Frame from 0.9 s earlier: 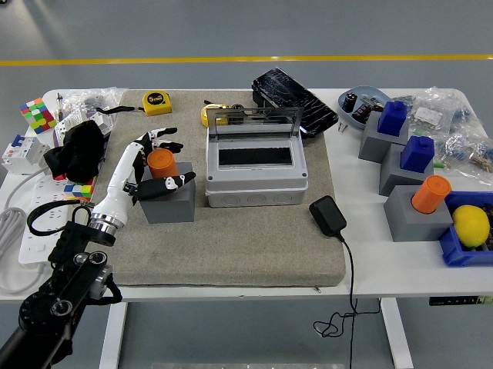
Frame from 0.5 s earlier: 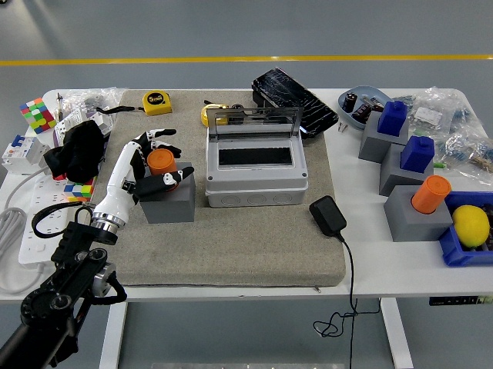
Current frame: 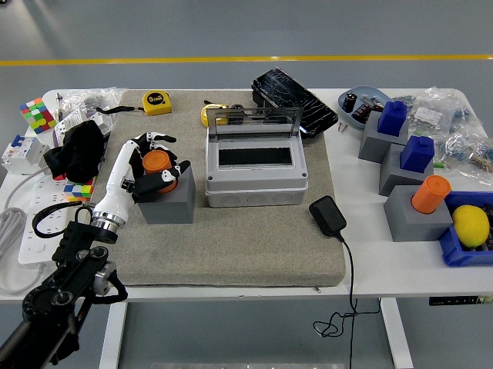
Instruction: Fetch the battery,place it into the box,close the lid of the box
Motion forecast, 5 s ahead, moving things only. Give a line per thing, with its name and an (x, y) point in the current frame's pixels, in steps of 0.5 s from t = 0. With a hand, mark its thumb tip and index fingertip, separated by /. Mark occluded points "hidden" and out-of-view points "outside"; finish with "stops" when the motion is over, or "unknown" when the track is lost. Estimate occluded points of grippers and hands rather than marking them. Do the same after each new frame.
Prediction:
orange cylindrical battery: (160, 172) (155, 176) (195, 158) (248, 150) (248, 148) (245, 154) (239, 163) (239, 165) (240, 165) (244, 165) (246, 165)
tinted transparent box lid: (254, 122) (254, 122) (254, 122) (254, 122) (254, 122) (254, 122) (254, 122) (254, 122) (255, 125) (261, 138) (261, 150)
black and white robot hand: (189, 163)/(175, 140) (186, 155)/(174, 151) (225, 156)/(217, 147) (283, 162)/(276, 143) (279, 167)/(280, 139) (272, 173)/(281, 135) (279, 173)/(299, 133) (279, 144)/(284, 95) (281, 152)/(276, 105) (296, 179)/(293, 133) (305, 182)/(301, 134)

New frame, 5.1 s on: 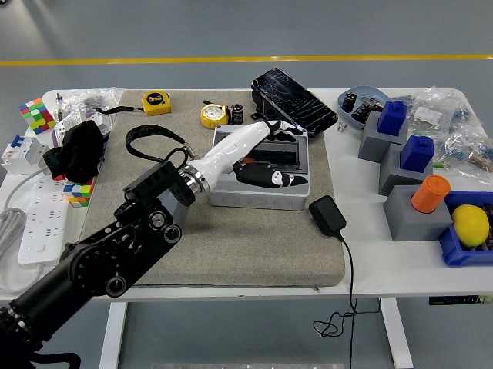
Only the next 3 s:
black and white robot hand: (307, 181)/(302, 133) (218, 121)/(203, 78) (144, 117)/(126, 83) (112, 111)/(90, 78) (101, 114)/(77, 82) (104, 119)/(81, 86) (103, 120)/(79, 87)

